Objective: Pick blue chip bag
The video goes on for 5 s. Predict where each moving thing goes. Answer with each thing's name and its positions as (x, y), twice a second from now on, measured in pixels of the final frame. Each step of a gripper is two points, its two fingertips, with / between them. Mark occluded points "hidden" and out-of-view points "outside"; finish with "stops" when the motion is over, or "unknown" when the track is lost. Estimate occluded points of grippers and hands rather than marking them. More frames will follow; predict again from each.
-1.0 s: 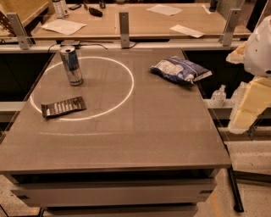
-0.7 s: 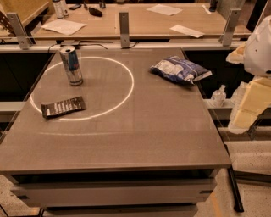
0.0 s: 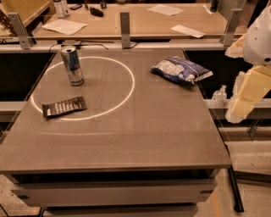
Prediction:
robot gripper: (233, 120)/(230, 110) (227, 107)/(224, 98) (217, 96)/(215, 89) (206, 93)/(205, 85) (199, 91)/(200, 81) (196, 87)/(197, 77) (194, 79)/(195, 72) (190, 77)/(191, 70) (184, 80)/(186, 72) (178, 81)/(180, 71) (175, 80)/(178, 70)

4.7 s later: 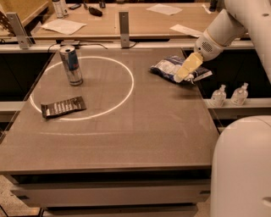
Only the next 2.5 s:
blue chip bag: (180, 70) (180, 70) (180, 70) (180, 69) (176, 66) (170, 61)
robot gripper: (176, 80)/(179, 70) (175, 80)/(177, 69) (175, 82)/(177, 70) (178, 82)/(179, 73) (176, 76)/(177, 70) (172, 69)/(174, 64)

